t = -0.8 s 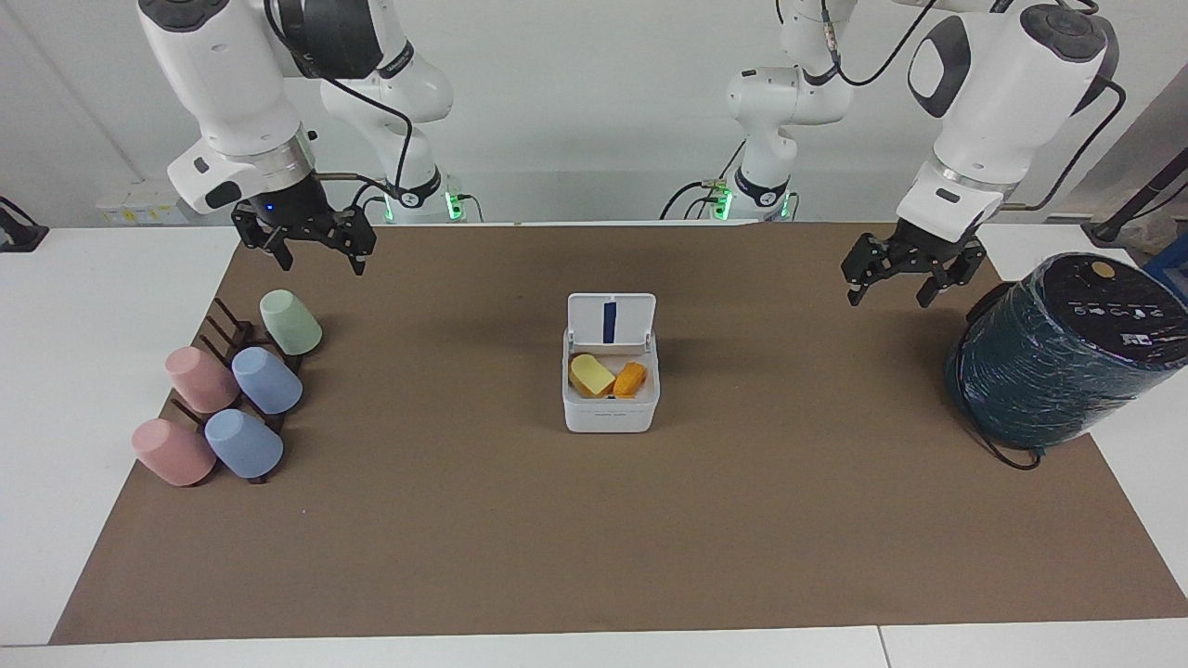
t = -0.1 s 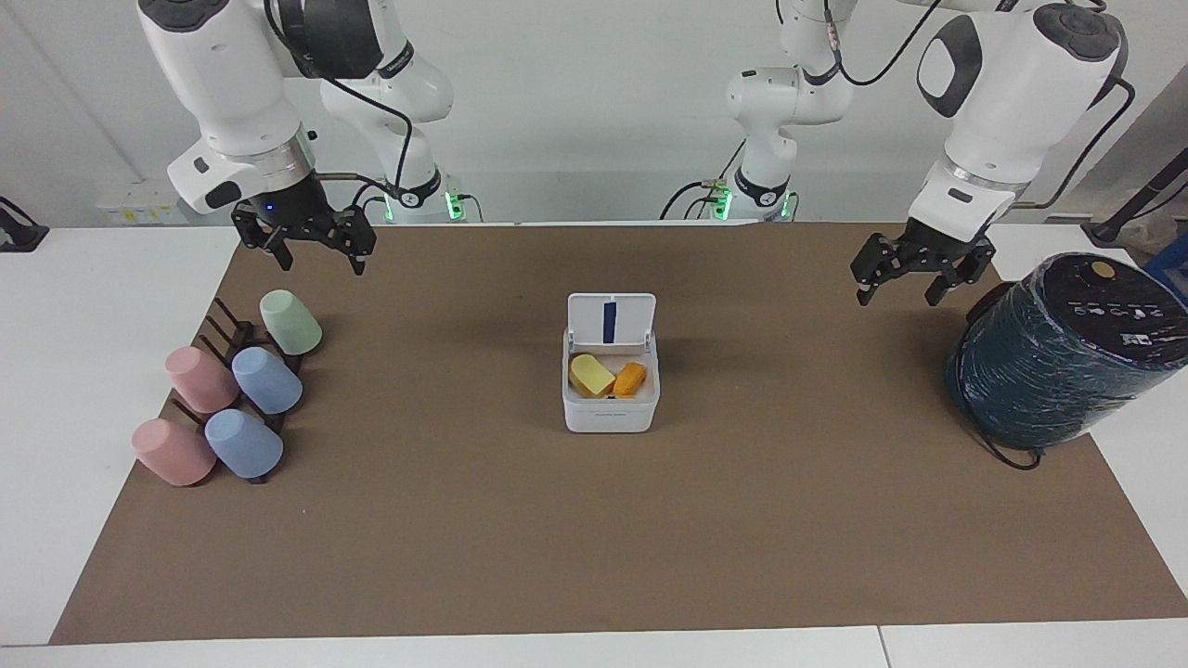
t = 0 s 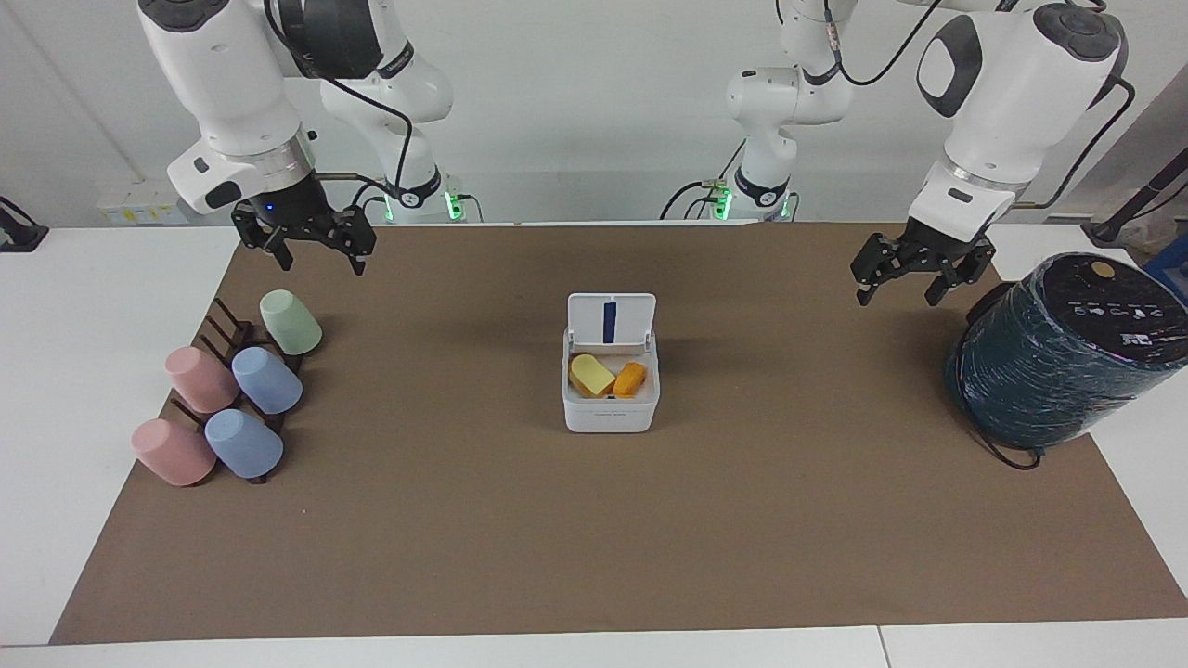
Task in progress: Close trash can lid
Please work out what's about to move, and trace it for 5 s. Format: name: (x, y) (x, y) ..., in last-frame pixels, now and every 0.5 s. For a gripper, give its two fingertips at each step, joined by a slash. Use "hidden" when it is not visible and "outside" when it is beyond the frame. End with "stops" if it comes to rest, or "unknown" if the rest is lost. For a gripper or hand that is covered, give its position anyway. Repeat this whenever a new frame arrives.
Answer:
right gripper: (863, 304)/(932, 304) (865, 304)/(934, 304) (867, 304)/(936, 304) (867, 304)/(936, 304) (865, 304)/(934, 304) (855, 302)/(922, 304) (794, 290)/(840, 293) (681, 267)/(691, 267) (630, 270)/(636, 270) (608, 300)/(614, 300) (609, 343)/(614, 343)

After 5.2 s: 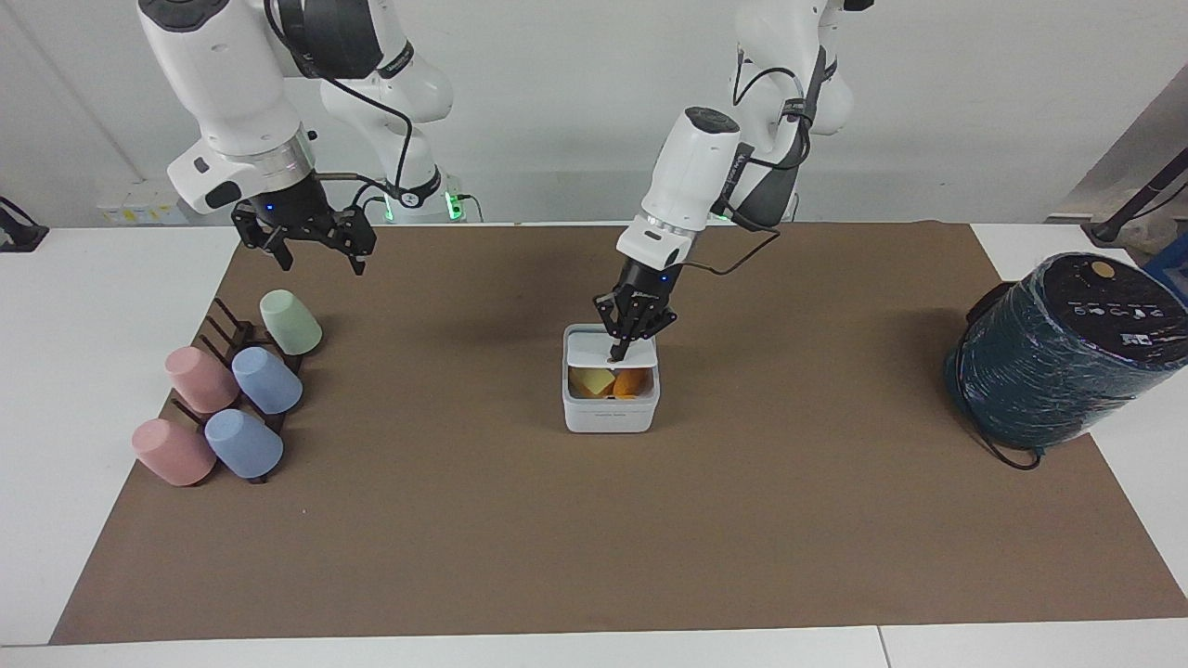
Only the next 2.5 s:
right gripper: (614, 360)/(620, 360) (611, 388)/(617, 388) (616, 396)/(621, 396) (630, 392)/(636, 392) (708, 365)/(713, 365) (776, 353)/(781, 353)

